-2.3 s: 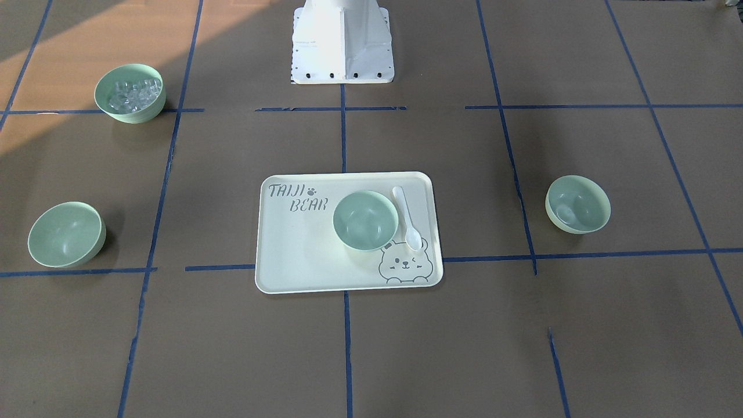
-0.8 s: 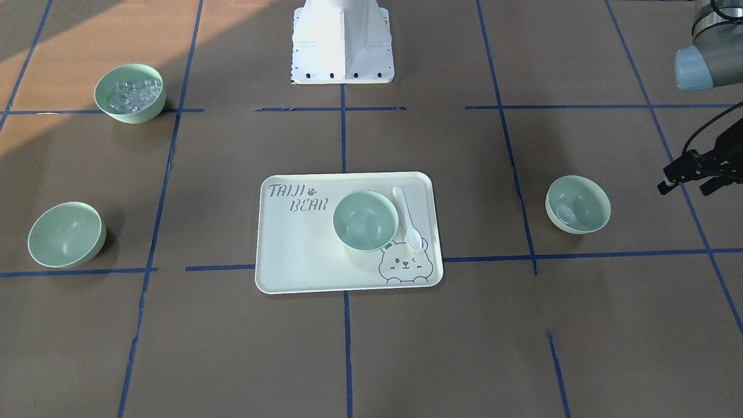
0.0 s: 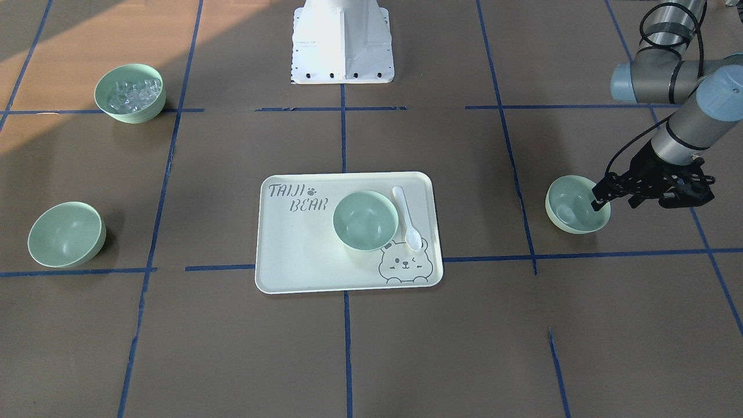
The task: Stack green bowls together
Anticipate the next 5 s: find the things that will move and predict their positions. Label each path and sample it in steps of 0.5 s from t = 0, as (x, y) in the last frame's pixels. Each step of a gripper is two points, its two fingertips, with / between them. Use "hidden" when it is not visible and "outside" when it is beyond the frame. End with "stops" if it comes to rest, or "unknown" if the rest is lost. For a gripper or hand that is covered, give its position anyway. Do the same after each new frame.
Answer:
green bowl: (577, 204) (576, 199) (574, 193) (569, 188) (550, 186) (531, 192) (504, 196) (450, 193) (401, 198) (374, 204) (371, 209)
robot's left gripper: (629, 206)/(595, 208) (612, 204)/(583, 207) (599, 205)/(591, 206) (595, 187)/(593, 187) (575, 185)/(574, 186) (552, 192)/(550, 192) (509, 190)/(507, 190) (464, 188)/(462, 188) (430, 191)/(428, 192) (392, 199)/(390, 199) (391, 204)/(389, 205)
robot's right gripper: outside outside outside outside outside (30, 238)/outside (48, 240)/(10, 242) (50, 243)/(37, 244) (45, 243)/(43, 244) (40, 251)/(38, 252) (41, 253)/(39, 254)

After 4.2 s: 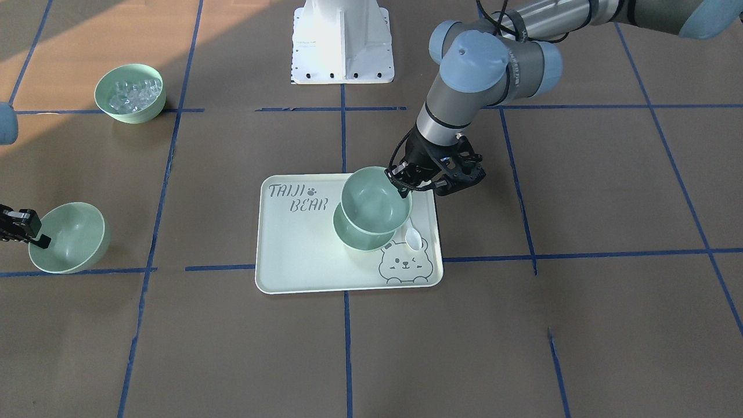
green bowl: (376, 201) (373, 206) (369, 212) (366, 217) stops
green bowl: (69, 238) (69, 239) (70, 240) (71, 242) (155, 240) (241, 238) (292, 227) (334, 214) (364, 204) (367, 206) (365, 213)
robot's left gripper: (407, 195)/(405, 195) (390, 203)/(388, 203) (393, 206)/(391, 207) (408, 205)/(385, 213) (446, 211)/(408, 220) (521, 219)/(478, 224) (597, 229)/(552, 232) (643, 232)/(595, 233) (655, 234)/(606, 235) stops
robot's right gripper: (42, 247)/(40, 247) (40, 253)/(38, 253) (42, 254)/(40, 254) (44, 254)/(43, 254) (107, 260)/(105, 261) (215, 252)/(213, 252) (288, 236)/(286, 236) (324, 220)/(322, 221) (336, 214)/(334, 214) (338, 216)/(336, 217) (345, 218)/(328, 220)

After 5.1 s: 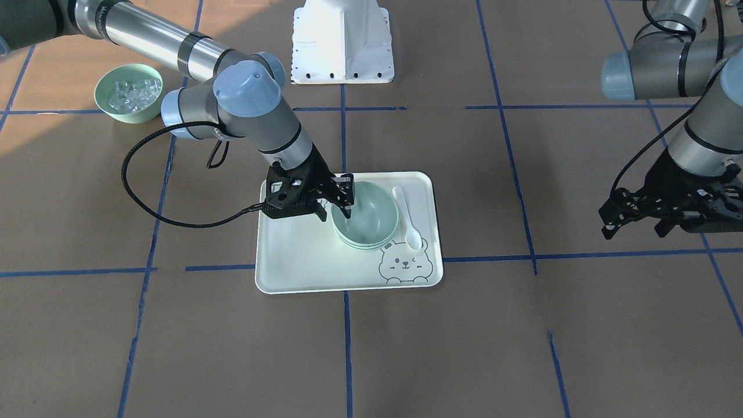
robot's left gripper: (656, 234)/(606, 236) (661, 234)/(612, 236) (712, 226)/(659, 227) outside/(732, 201) outside outside outside stops
robot's right gripper: (347, 218)/(326, 220) (341, 216)/(299, 221) (245, 210)/(198, 215) (98, 215)/(46, 226) outside outside outside outside outside stops

